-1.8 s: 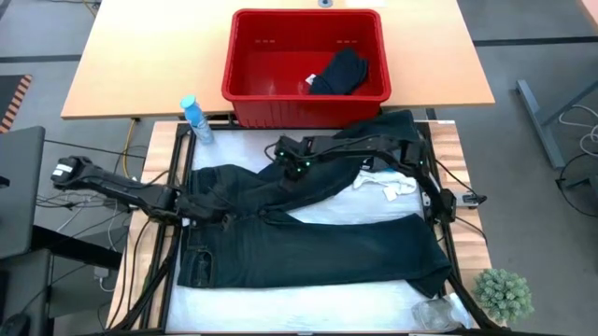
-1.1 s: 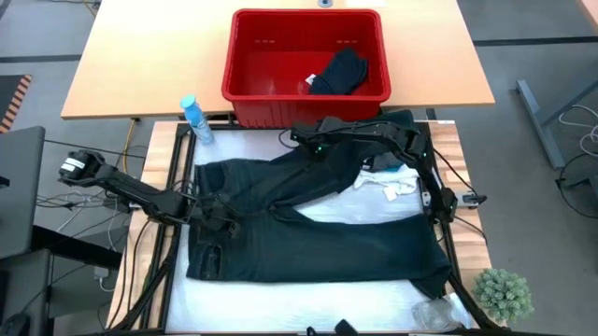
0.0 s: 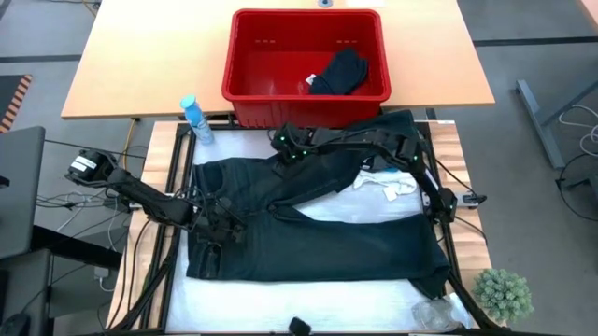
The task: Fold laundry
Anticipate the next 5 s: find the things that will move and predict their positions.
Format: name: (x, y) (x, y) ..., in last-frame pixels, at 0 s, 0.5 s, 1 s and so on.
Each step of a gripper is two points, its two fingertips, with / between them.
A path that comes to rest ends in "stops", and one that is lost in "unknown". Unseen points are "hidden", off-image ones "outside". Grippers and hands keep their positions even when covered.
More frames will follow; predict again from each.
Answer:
robot's left gripper: (245, 227)/(245, 227) (244, 237)/(244, 237) (249, 216)/(249, 216) (245, 173)/(245, 173) (260, 166)/(260, 166) (266, 165)/(266, 165) (267, 160)/(267, 160) (267, 170)/(267, 170) (267, 162)/(267, 162) (267, 165)/(267, 167) (262, 161)/(264, 170)
robot's right gripper: (276, 159)/(276, 159) (294, 150)/(294, 150) (290, 138)/(290, 138) (285, 163)/(285, 162) (302, 155)/(302, 154) (298, 176)/(298, 176) (288, 194)/(288, 193) (287, 194)/(287, 194) (284, 195)/(284, 195) (284, 197)/(284, 196) (283, 200)/(283, 200)

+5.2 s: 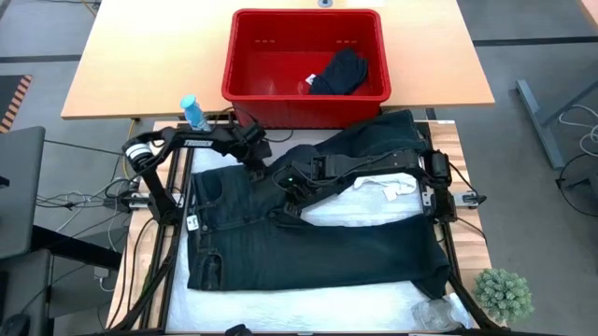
robot's left gripper: (263, 171)/(265, 176) (262, 159)/(262, 159) (262, 151)/(263, 151) (254, 141)/(254, 142) (254, 147)/(256, 153) (259, 178)/(261, 183) (259, 193)/(260, 198) (255, 188)/(256, 193) (251, 191)/(253, 196) stops
robot's right gripper: (284, 200)/(284, 200) (281, 194)/(281, 194) (288, 197)/(288, 197) (286, 199)/(287, 198) (285, 197)/(286, 196) (341, 139)/(343, 137) (368, 147)/(371, 137) (383, 153)/(384, 144) (378, 154)/(377, 145) (378, 151)/(378, 144) (387, 140)/(387, 140)

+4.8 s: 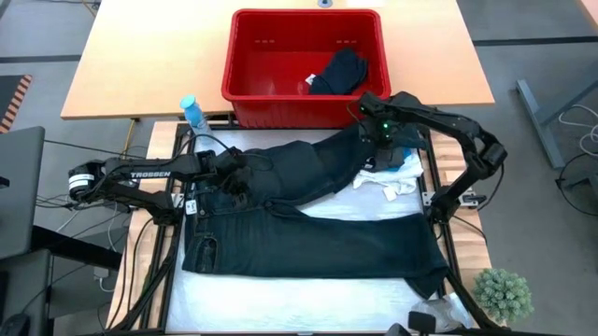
robot's left gripper: (250, 189)/(252, 194) (251, 189)/(253, 194) (255, 201)/(256, 205) (256, 201)/(257, 206) (253, 204)/(254, 209) (253, 204)/(254, 208) (254, 204)/(255, 208) (254, 204)/(255, 208) (246, 167)/(249, 170) (234, 155)/(238, 158) (227, 149)/(235, 159)
robot's right gripper: (382, 145)/(382, 145) (403, 133)/(403, 133) (418, 131)/(418, 131) (426, 127)/(426, 127) (424, 149)/(427, 144) (399, 115)/(405, 103) (385, 120)/(389, 110) (387, 129)/(389, 119) (389, 126)/(390, 125) stops

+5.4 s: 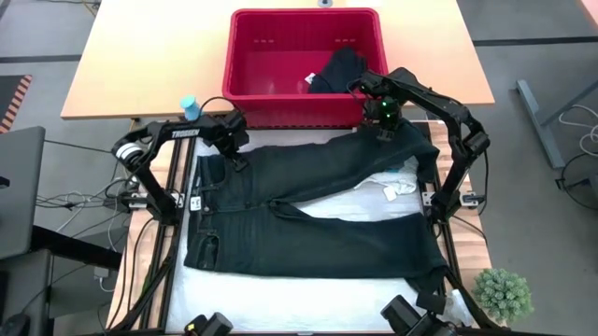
dark blue jeans: (312, 207) (312, 206) (311, 204) (309, 205) (307, 209) (307, 213) (309, 212) (312, 210) (311, 212) (310, 216) (309, 220)
robot's left gripper: (233, 162)/(238, 169) (234, 158)/(235, 158) (233, 148)/(233, 148) (227, 150)/(228, 151) (226, 160)/(226, 161) (222, 167)/(223, 168) (223, 181)/(223, 181) (222, 189)/(223, 190) (219, 188)/(219, 188) stops
robot's right gripper: (390, 130)/(390, 130) (391, 123)/(391, 123) (394, 125)/(395, 125) (381, 147)/(381, 146) (380, 182)/(381, 181) (386, 181)/(386, 180) (384, 180)/(385, 180) (386, 128)/(386, 127) (397, 123)/(397, 123) (416, 104)/(416, 104) (385, 176)/(385, 175)

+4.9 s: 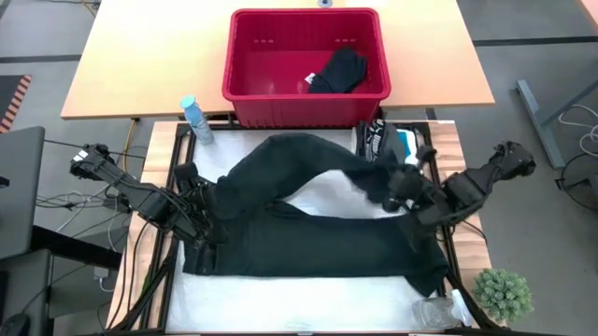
dark blue jeans: (309, 218) (310, 226) (311, 233) (311, 240) (309, 246) (308, 250) (307, 252) stops
robot's left gripper: (216, 186)/(216, 186) (216, 195)/(216, 196) (228, 209)/(228, 210) (223, 233)/(223, 234) (209, 255)/(209, 256) (204, 257)/(204, 258) (198, 264)/(198, 265) (199, 270)/(199, 271) (198, 274)/(198, 277) (191, 282)/(189, 294) (190, 280)/(191, 293)
robot's right gripper: (383, 159)/(384, 159) (405, 200)/(405, 200) (417, 204)/(417, 203) (418, 209)/(418, 209) (420, 219)/(420, 219) (413, 252)/(413, 251) (410, 266)/(410, 266) (412, 274)/(412, 273) stops

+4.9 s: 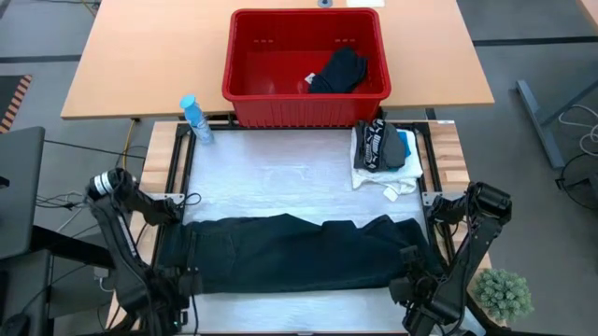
robot's left gripper: (190, 280)/(191, 294) (200, 257)/(206, 268) (197, 271)/(205, 281) (196, 271)/(205, 280) (181, 280)/(192, 286) (183, 281)/(194, 285) (194, 289)/(204, 293) (206, 286)/(215, 291) (210, 283)/(219, 288) (213, 280)/(222, 285) (237, 258)/(244, 263)
robot's right gripper: (412, 274)/(412, 273) (412, 274)/(412, 273) (413, 262)/(413, 261) (404, 257)/(404, 257) (413, 254)/(414, 254) (412, 250)/(412, 250) (413, 251)/(414, 251) (415, 266)/(416, 265) (413, 290)/(413, 288) (414, 285)/(414, 282) (404, 278)/(405, 274)

